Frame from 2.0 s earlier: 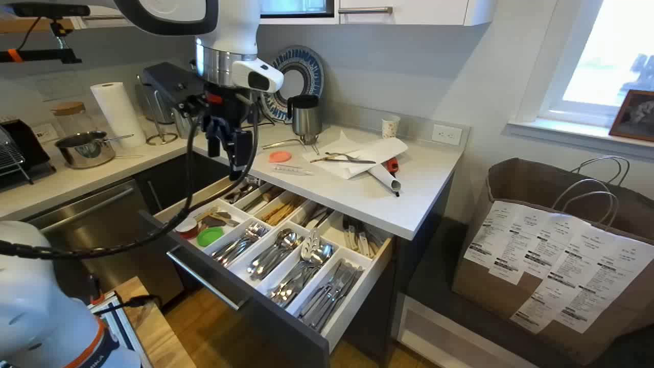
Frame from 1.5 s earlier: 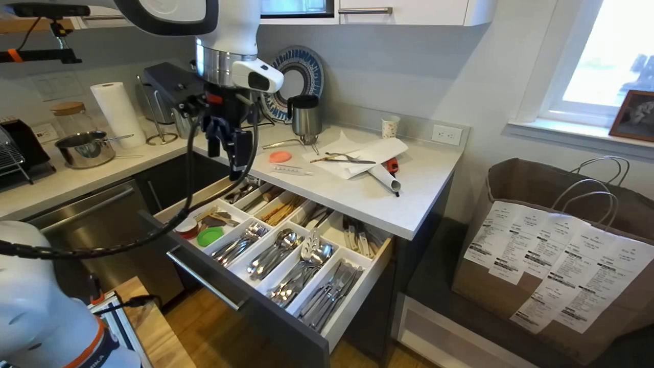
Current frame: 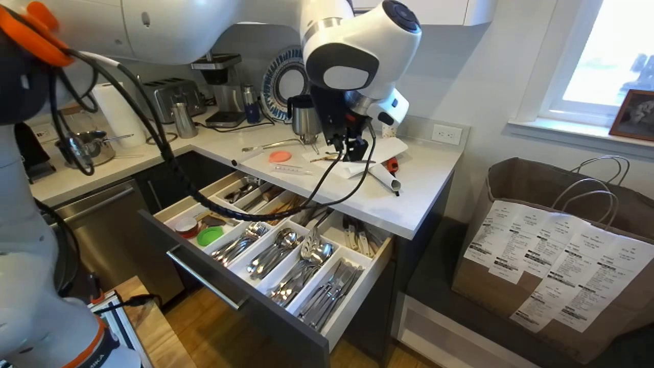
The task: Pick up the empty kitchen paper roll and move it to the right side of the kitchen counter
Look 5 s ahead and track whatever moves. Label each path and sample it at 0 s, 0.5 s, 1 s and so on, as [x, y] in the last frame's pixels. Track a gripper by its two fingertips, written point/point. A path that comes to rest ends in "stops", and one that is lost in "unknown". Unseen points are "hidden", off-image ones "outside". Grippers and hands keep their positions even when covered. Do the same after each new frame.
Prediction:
empty kitchen paper roll: [382, 175] [382, 175] [382, 175] [382, 175] [382, 175] [382, 175] [382, 175] [384, 174] [390, 171] [397, 164] [404, 156]
gripper: [346, 162]/[336, 134] [359, 177]/[358, 148] [359, 174]/[358, 145] [362, 172]/[366, 146] [380, 184]/[384, 159] [380, 188]/[390, 167] [382, 191]/[393, 175] [390, 187]/[394, 181] [399, 182]/[399, 182] [408, 176]/[408, 176] [414, 168]/[414, 167]

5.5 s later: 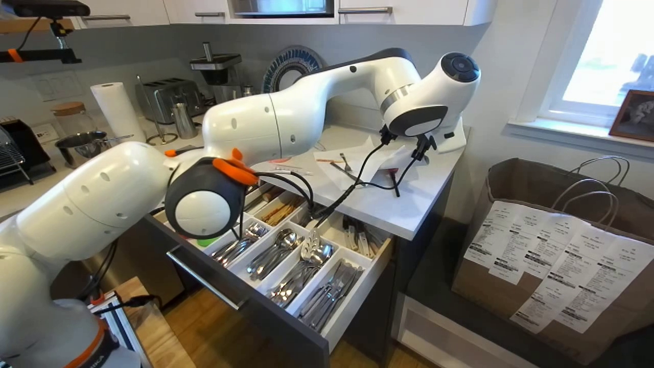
empty kitchen paper roll: [411, 148] [420, 140] hidden hidden hidden hidden hidden hidden hidden [417, 175] [415, 177]
small metal utensil: [345, 163] [339, 161] [336, 160] [334, 160] stops
gripper: [420, 156]/[420, 156] [430, 142]/[431, 142] [441, 136]/[442, 136] [446, 133]/[446, 133] [448, 139]/[449, 138] [439, 154]/[440, 153] [438, 155]/[438, 154] [435, 159]/[435, 159] [432, 169]/[433, 169] [425, 176]/[426, 175] [423, 180]/[423, 180]

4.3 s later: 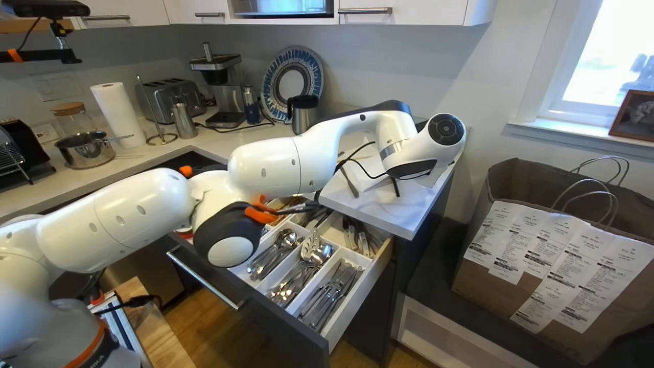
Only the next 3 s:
gripper: [428, 174]/[429, 174] [424, 178]/[424, 177] [416, 184]/[424, 183] [411, 184]/[433, 174] [417, 190]/[436, 172] [415, 199]/[425, 179] [414, 199]/[416, 180]

